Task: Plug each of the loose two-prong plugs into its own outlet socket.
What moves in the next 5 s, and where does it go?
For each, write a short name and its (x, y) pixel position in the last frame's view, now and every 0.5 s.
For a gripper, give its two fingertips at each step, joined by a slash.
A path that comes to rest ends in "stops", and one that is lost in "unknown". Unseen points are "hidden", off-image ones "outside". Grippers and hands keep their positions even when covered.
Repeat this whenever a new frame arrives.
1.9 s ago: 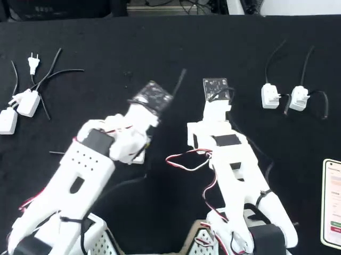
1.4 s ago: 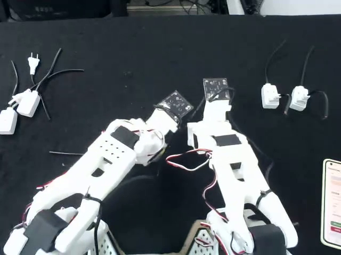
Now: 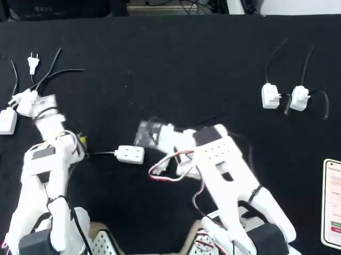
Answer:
left gripper: (79, 141)/(86, 137) (74, 140)/(81, 137) (71, 140)/(77, 137) (71, 140)/(77, 137) (71, 140)/(77, 137) (71, 140)/(77, 137) (71, 140)/(77, 137) (71, 140)/(77, 137) (71, 140)/(77, 137) (71, 140)/(77, 137) (69, 138)/(82, 134)
right gripper: (170, 154)/(174, 146) (169, 156)/(171, 148) (167, 158)/(168, 150) (167, 158)/(168, 150) (168, 158)/(169, 150) (171, 162)/(175, 153) (173, 166)/(178, 158) (171, 165)/(176, 157) (168, 161)/(173, 153) (166, 156)/(171, 149) (138, 156)/(143, 149)

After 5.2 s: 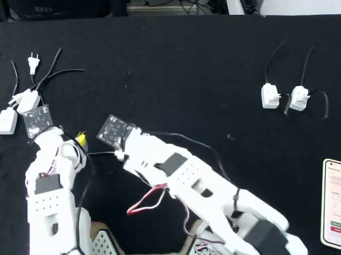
white two-prong plug with black cord: hidden hidden hidden hidden hidden hidden hidden (120, 157) (121, 157) (122, 156) (127, 152)
left gripper: (68, 137)/(84, 133) (79, 134)/(100, 133) (85, 134)/(107, 132) (86, 133)/(109, 132) (86, 132)/(110, 132) (85, 132)/(111, 131) (85, 131)/(111, 131) (85, 131)/(111, 131) (85, 131)/(111, 131) (85, 131)/(111, 131) (79, 135)/(104, 133)
right gripper: (125, 156)/(130, 149) (116, 161)/(121, 154) (114, 161)/(120, 154) (115, 161)/(120, 153) (116, 161)/(121, 153) (116, 161)/(121, 154) (116, 161)/(121, 154) (116, 162)/(122, 154) (117, 162)/(123, 154) (118, 161)/(124, 153) (123, 157)/(129, 149)

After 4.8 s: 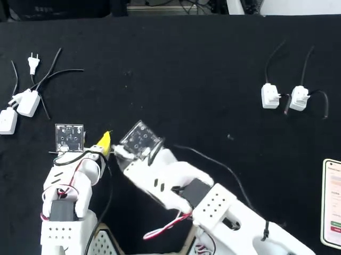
white two-prong plug with black cord: (124, 152) (131, 152) (133, 152) (135, 152) (133, 152) (134, 149) (135, 147) stops
left gripper: (84, 132)/(109, 131) (71, 139)/(97, 135) (72, 138)/(95, 135) (72, 138)/(94, 135) (74, 139)/(95, 137) (73, 144)/(93, 141) (72, 148)/(91, 145) (73, 148)/(93, 145) stops
right gripper: (119, 157)/(126, 149) (129, 156)/(135, 148) (131, 156)/(137, 149) (132, 156)/(138, 149) (130, 156)/(137, 149) (131, 152)/(138, 146) (131, 149)/(139, 143) stops

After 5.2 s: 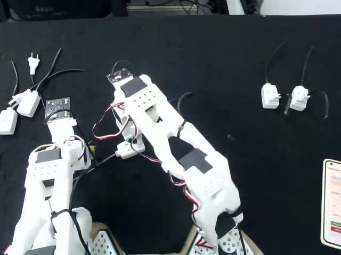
white outlet socket with black cord: (131, 149) (131, 148) (131, 148) (131, 149) (131, 150) hidden (210, 106) (246, 86) (247, 87) (245, 93) (248, 92)
left gripper: (74, 149)/(95, 147) (74, 149)/(95, 147) (66, 149)/(84, 145) (57, 149)/(71, 142) (47, 149)/(58, 140) (47, 149)/(58, 140) (47, 148)/(58, 139) stops
right gripper: (131, 147)/(140, 142) (131, 147)/(140, 141) (132, 148)/(138, 142) (133, 151)/(137, 143) (134, 153)/(135, 144) (152, 136)/(156, 129) (209, 109)/(218, 106) (246, 86)/(256, 86) (248, 86)/(257, 87) (246, 91)/(256, 92) (248, 91)/(258, 92)

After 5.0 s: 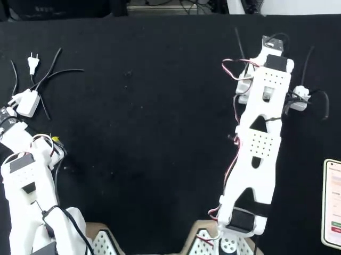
left gripper: (45, 146)/(56, 137) (45, 146)/(56, 137) (45, 146)/(56, 137) (46, 145)/(58, 136) (47, 144)/(60, 135) (50, 143)/(62, 134) (45, 133)/(60, 126) (28, 113)/(46, 109) (21, 101)/(42, 101) stops
right gripper: (248, 91)/(258, 92) (246, 89)/(261, 91) (253, 66)/(269, 70) (221, 91)/(236, 91) (190, 115)/(204, 112) (162, 136)/(176, 129) (152, 138)/(166, 131) (147, 137)/(160, 129) stops

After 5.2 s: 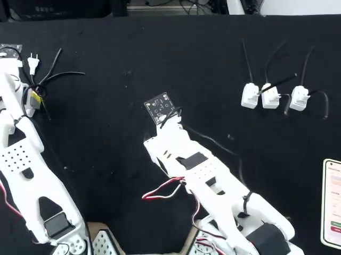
white outlet socket with black cord: (29, 104) (29, 106) (39, 118) (65, 142) (97, 167) (103, 168) (111, 169) (129, 170) stops
left gripper: (20, 99)/(41, 102) (22, 104)/(38, 108) (34, 111)/(50, 115) (61, 133)/(79, 137) (90, 160)/(107, 163) (92, 162)/(103, 163) (98, 169)/(104, 171) (117, 170)/(123, 169) (113, 140)/(120, 140) (117, 139)/(123, 139) (114, 133)/(120, 133)
right gripper: (147, 137)/(160, 129) (147, 137)/(160, 129) (150, 135)/(164, 128) (156, 133)/(171, 127) (163, 132)/(177, 126) stops

